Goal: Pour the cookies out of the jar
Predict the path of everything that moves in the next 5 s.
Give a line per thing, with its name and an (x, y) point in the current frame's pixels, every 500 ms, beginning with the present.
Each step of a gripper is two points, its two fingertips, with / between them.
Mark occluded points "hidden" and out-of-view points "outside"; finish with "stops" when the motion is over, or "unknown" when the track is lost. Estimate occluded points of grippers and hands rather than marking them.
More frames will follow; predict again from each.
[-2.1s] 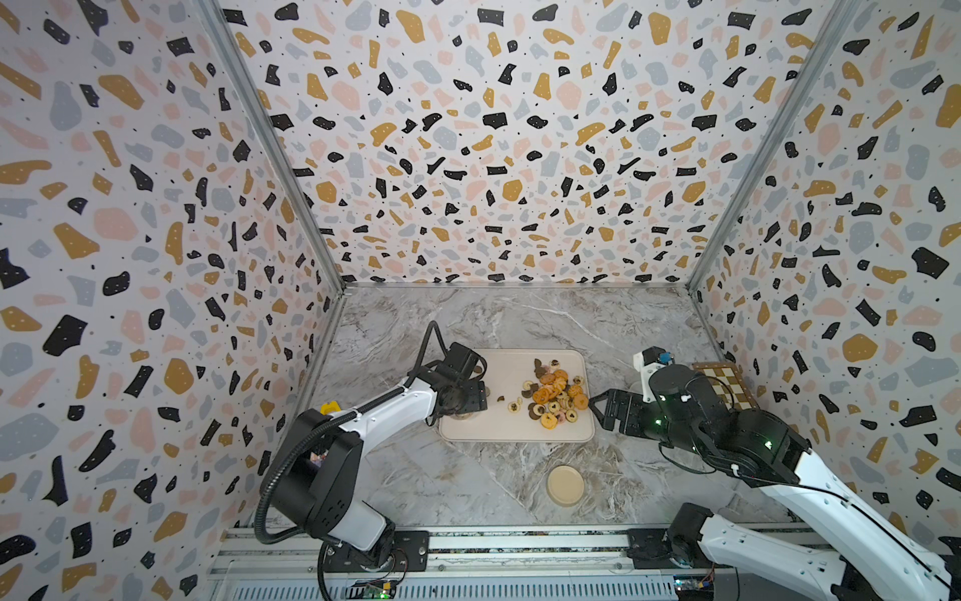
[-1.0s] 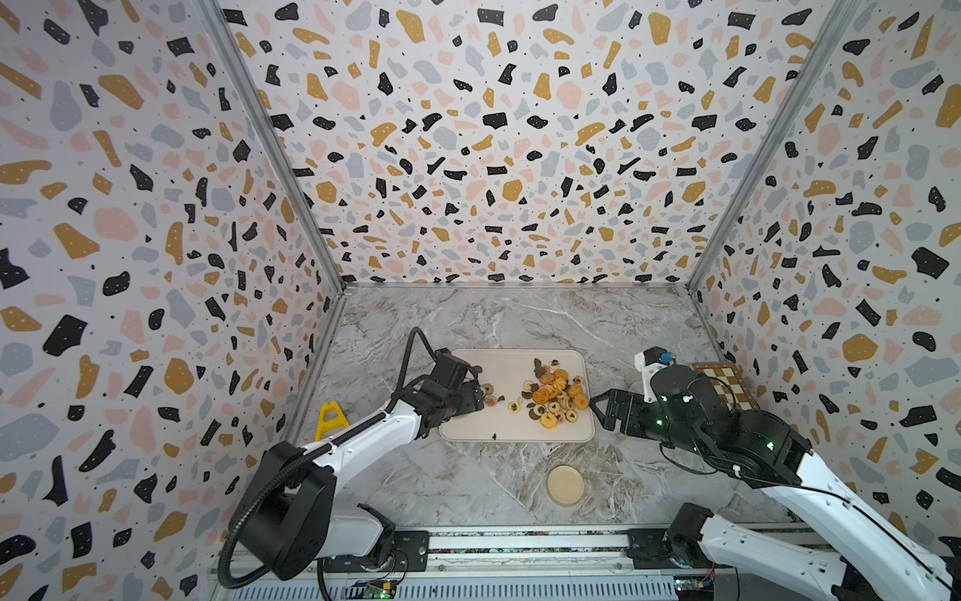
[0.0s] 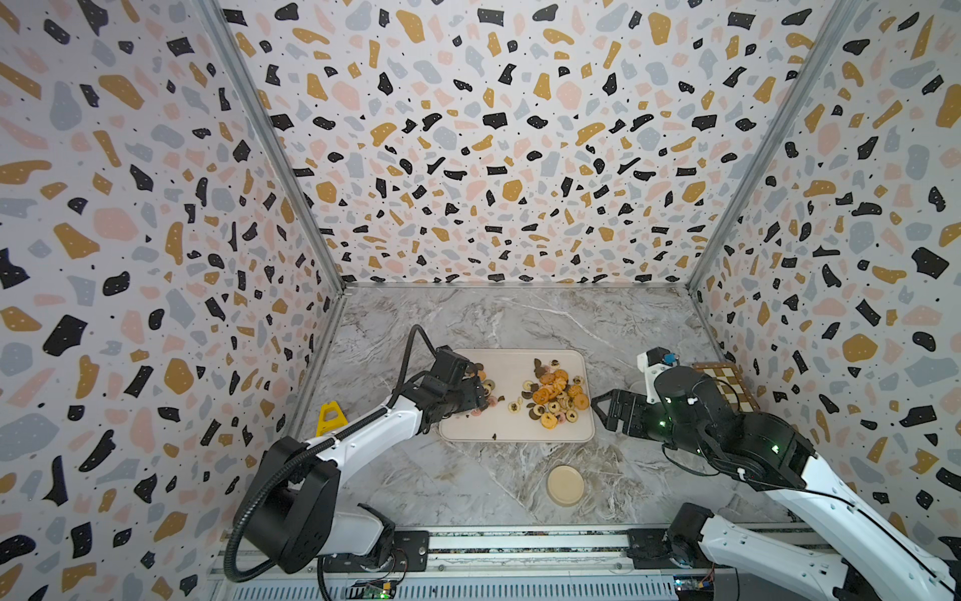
clear plastic cookie jar: hidden hidden hidden (471, 391) (474, 389) (476, 382) (476, 379) (472, 394) (470, 381) (465, 370) (462, 365)
robot's left gripper: (451, 399)/(481, 392) (453, 395)/(483, 386) (453, 396)/(483, 387) (455, 389)/(485, 380) (455, 386)/(485, 377) (459, 380)/(488, 370) (460, 378)/(489, 366) (454, 389)/(481, 377) (458, 381)/(476, 367) (459, 366)/(466, 357) (466, 357)/(467, 359)
robot's right gripper: (593, 402)/(628, 409) (592, 402)/(627, 410) (591, 402)/(627, 410) (592, 402)/(627, 410) (591, 403)/(626, 411) (590, 403)/(625, 411) (589, 403)/(624, 411) (588, 400)/(623, 408) (586, 393)/(620, 400) (573, 387)/(603, 391) (567, 378)/(593, 383)

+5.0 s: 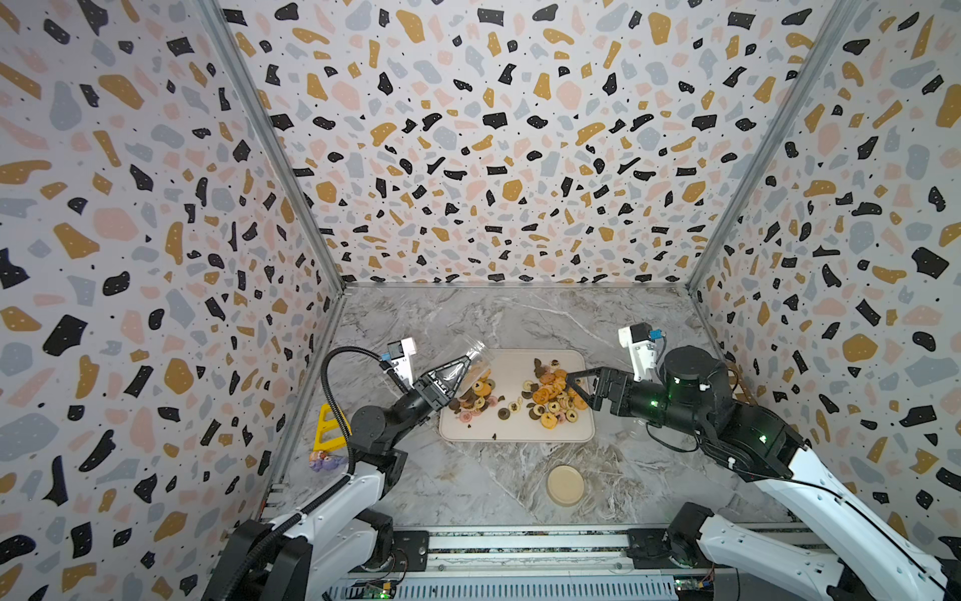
clear plastic cookie jar: (463, 365) (468, 369) (470, 372) (470, 372) (471, 371) (479, 380) stops
robot's left gripper: (466, 357)/(467, 359) (471, 362)/(473, 363) (473, 364)/(474, 366) (475, 365)/(477, 370) (477, 361)/(480, 369) (491, 370)/(496, 381) stops
robot's right gripper: (567, 377)/(593, 382) (561, 373)/(586, 381) (558, 371)/(583, 380) (552, 354)/(569, 365) (506, 362)/(526, 381) (498, 361)/(519, 384) (487, 366)/(509, 392) (480, 364)/(500, 390) (473, 366)/(493, 390) stops

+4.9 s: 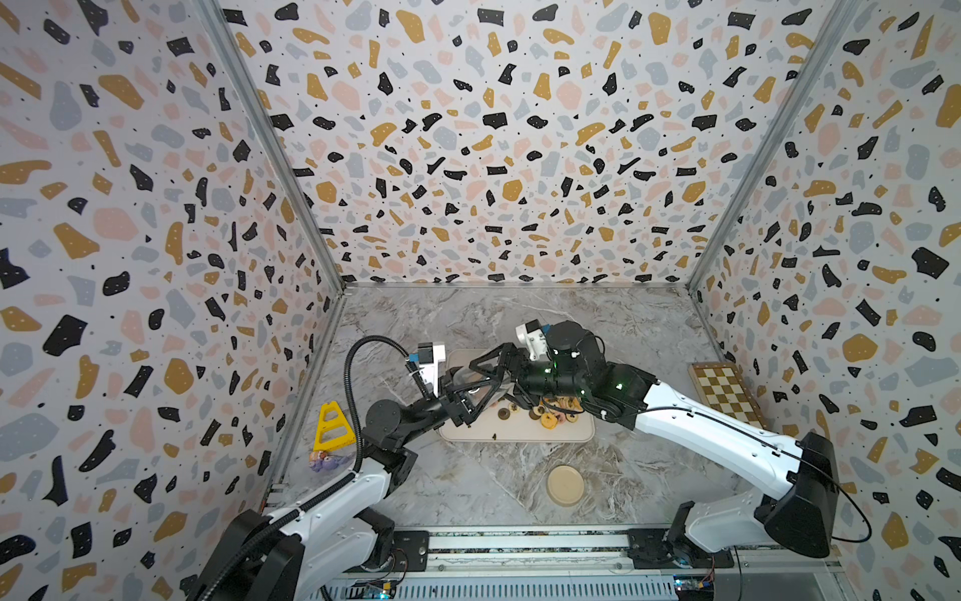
clear plastic cookie jar: (482, 380) (486, 382) (524, 377) (522, 428) (491, 469) (475, 470) (459, 472) stops
robot's left gripper: (492, 369)/(498, 383) (488, 370)/(499, 385) (454, 373)/(484, 370) (401, 390)/(442, 381) (393, 403)/(434, 395) (392, 402)/(433, 394) (392, 402)/(433, 394) (391, 402)/(433, 394) (389, 401)/(431, 393) (376, 383)/(419, 376) (353, 386)/(393, 377)
robot's right gripper: (472, 364)/(493, 385) (479, 367)/(501, 385) (521, 355)/(550, 365) (508, 440)/(544, 421) (474, 492)/(505, 463) (452, 489)/(482, 461) (445, 485)/(474, 458) (440, 485)/(474, 454) (472, 451)/(517, 425) (619, 392)/(668, 394) (670, 372)/(712, 390)

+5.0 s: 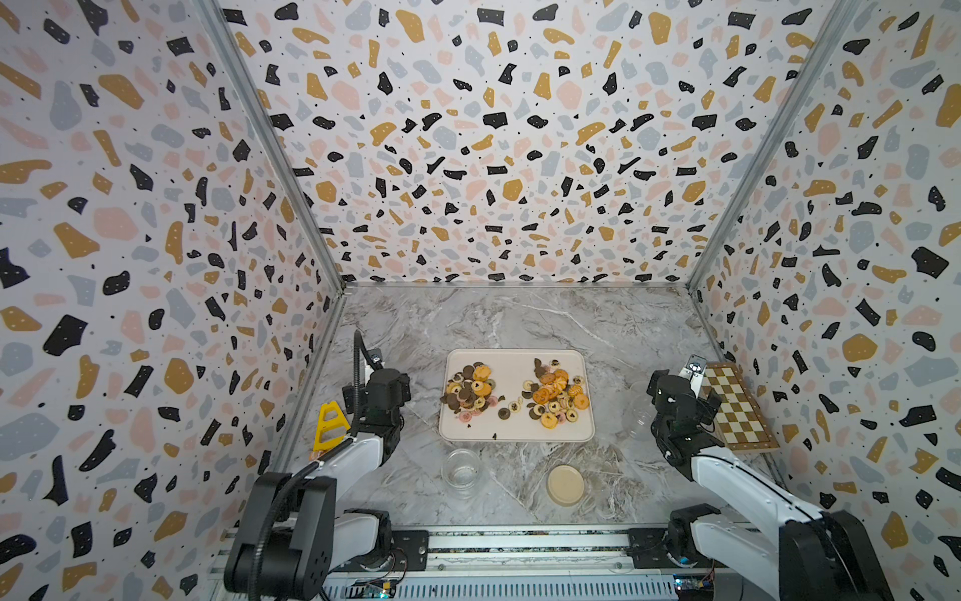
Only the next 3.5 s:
empty clear plastic jar: (643, 415) (636, 416) (638, 414) (633, 406) (621, 409) (615, 413) stops
robot's left gripper: (353, 386)/(393, 377) (375, 380)/(413, 377) stops
robot's right gripper: (670, 372)/(712, 390) (659, 370)/(699, 385) (645, 362)/(686, 370) (692, 367)/(733, 391) (662, 374)/(702, 389) (648, 372)/(689, 383) (635, 369)/(674, 373) (633, 367)/(671, 369)

